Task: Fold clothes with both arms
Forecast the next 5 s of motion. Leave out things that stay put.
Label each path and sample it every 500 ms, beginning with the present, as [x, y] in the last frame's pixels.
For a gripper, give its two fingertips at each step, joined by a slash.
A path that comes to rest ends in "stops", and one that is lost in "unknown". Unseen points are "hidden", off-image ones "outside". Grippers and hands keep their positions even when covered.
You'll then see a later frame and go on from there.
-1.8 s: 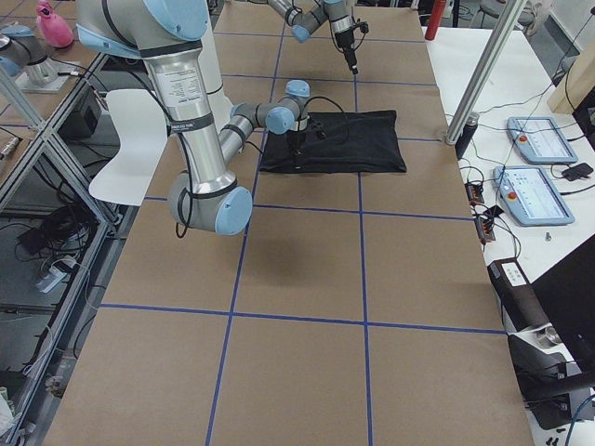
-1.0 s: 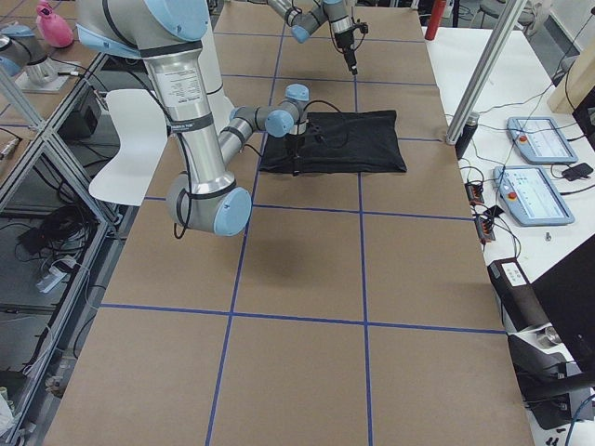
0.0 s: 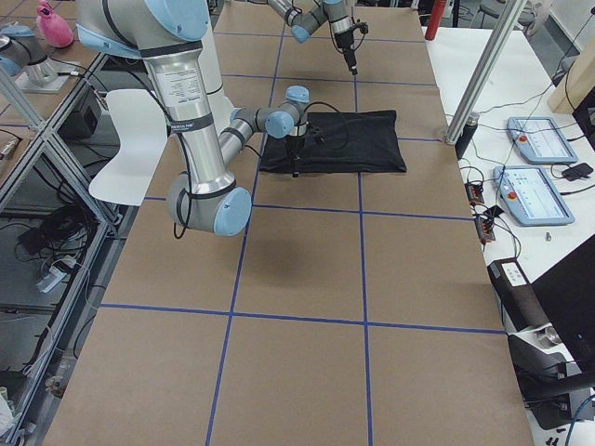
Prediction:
robot's right gripper: [289, 163]/[295, 176] [290, 163]/[295, 176] [293, 165]/[299, 178] [297, 169]/[303, 183] [303, 164]/[308, 179] [310, 148]/[316, 163] [314, 147]/[320, 161] [314, 154]/[320, 167] [316, 159]/[321, 172] [319, 168]/[325, 181] [321, 173]/[328, 187]

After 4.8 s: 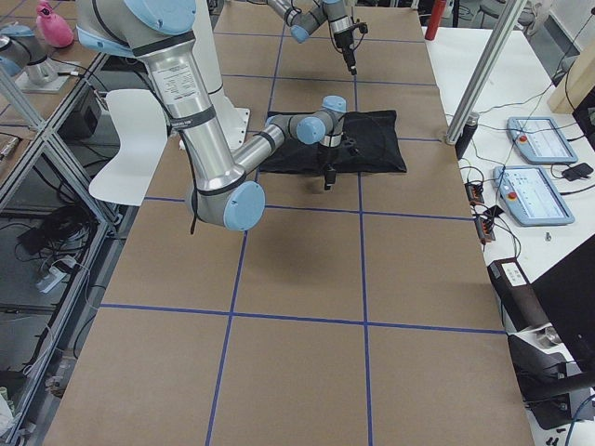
robot's right gripper: [320, 175]/[326, 188] [324, 162]/[331, 177] [333, 150]/[340, 164] [338, 154]/[345, 168] [345, 166]/[353, 180] [349, 170]/[358, 185] [354, 164]/[362, 179] [361, 160]/[370, 175] [364, 166]/[373, 180] [367, 169]/[376, 183] [365, 153]/[373, 169]

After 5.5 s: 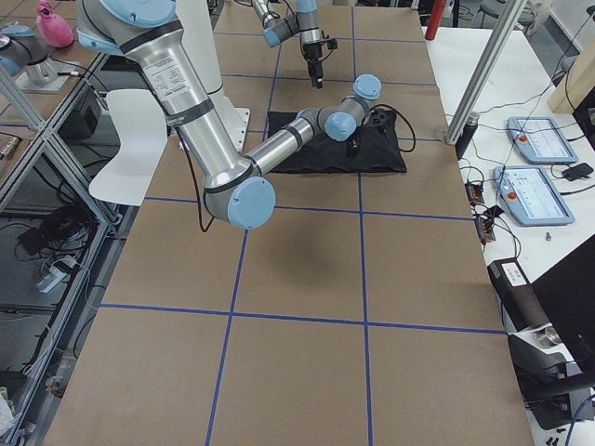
robot's left gripper: [317, 86]/[321, 88] [283, 101]/[288, 103] [273, 106]/[278, 110] [269, 111]/[274, 115] [269, 114]/[273, 117] [272, 114]/[275, 117] [273, 112]/[277, 116] [272, 113]/[275, 117] [272, 115]/[273, 116] [273, 109]/[273, 109] [272, 106]/[273, 106]
robot's right gripper: [345, 137]/[349, 157] [334, 129]/[335, 150] [332, 128]/[333, 150] [332, 128]/[333, 149] [332, 128]/[333, 149] [332, 128]/[333, 149] [331, 129]/[332, 150] [331, 129]/[332, 150] [331, 129]/[332, 151] [326, 128]/[325, 149] [302, 132]/[298, 151]

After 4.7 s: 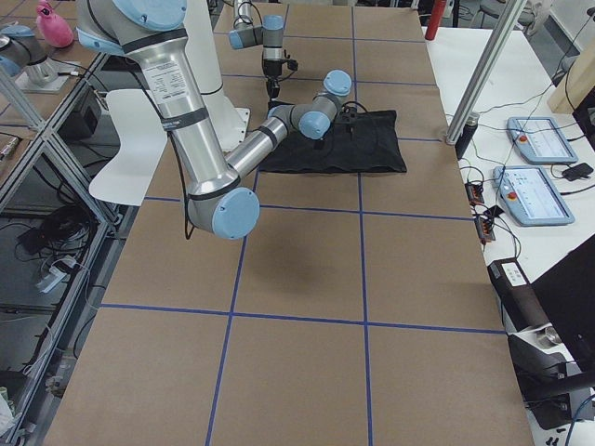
robot's right gripper: [319, 128]/[317, 148] [296, 136]/[292, 154] [282, 147]/[276, 163] [276, 150]/[270, 166] [274, 150]/[268, 165] [274, 150]/[268, 166] [273, 151]/[267, 166] [272, 153]/[267, 167] [272, 155]/[266, 169] stops

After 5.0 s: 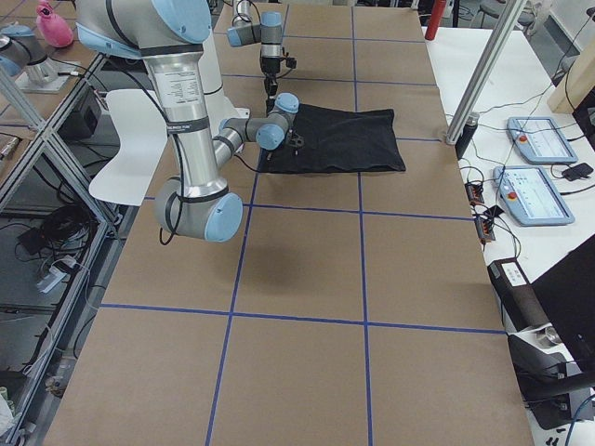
black garment: [330, 140] [330, 140] [330, 140] [330, 140] [329, 140] [329, 139] [328, 138] [318, 138] [313, 137] [317, 136] [326, 135]
robot's left gripper: [271, 105]/[271, 105] [271, 105]/[271, 105] [270, 105]/[271, 105] [270, 105]/[271, 105] [270, 105]/[270, 105] [271, 104]/[271, 104] [270, 101]/[270, 101] [264, 96]/[264, 96] [255, 94]/[255, 94] [274, 78]/[274, 78] [310, 81]/[311, 81]
robot's right gripper: [270, 158]/[265, 170] [269, 158]/[264, 171] [268, 159]/[264, 171] [267, 160]/[263, 170] [266, 164]/[265, 166] [269, 160]/[269, 160] [268, 150]/[267, 151] [254, 141]/[254, 142] [252, 134]/[252, 135] [279, 128]/[278, 129] [305, 122]/[304, 122]

